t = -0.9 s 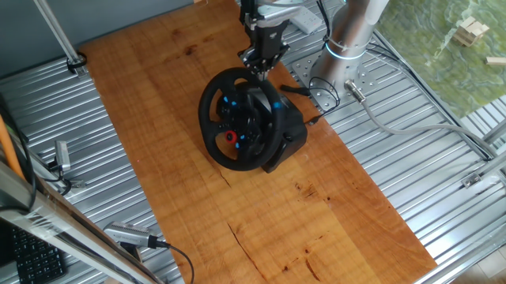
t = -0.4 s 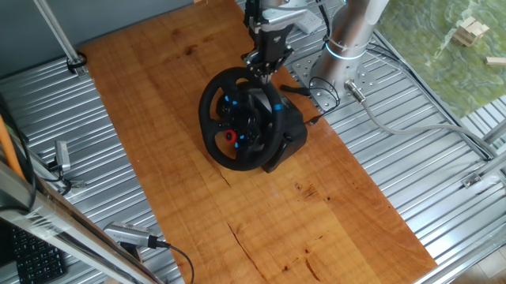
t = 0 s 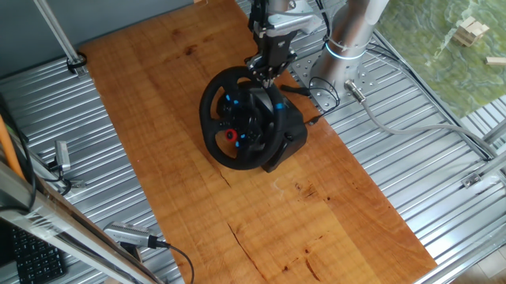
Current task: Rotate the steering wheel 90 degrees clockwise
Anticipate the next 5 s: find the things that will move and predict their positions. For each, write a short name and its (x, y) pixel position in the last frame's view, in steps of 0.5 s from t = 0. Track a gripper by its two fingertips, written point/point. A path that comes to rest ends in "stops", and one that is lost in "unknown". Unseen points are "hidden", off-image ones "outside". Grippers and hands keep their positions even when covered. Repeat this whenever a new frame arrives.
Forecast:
gripper: (267, 85)/(267, 85) (267, 85)/(267, 85) (268, 88)/(267, 88) (270, 90)/(267, 91) (271, 89)/(268, 90) (275, 89)/(272, 90) (270, 96)/(267, 97) (263, 111)/(256, 113) (257, 108)/(250, 110) (257, 105)/(250, 106) (258, 104)/(250, 105)

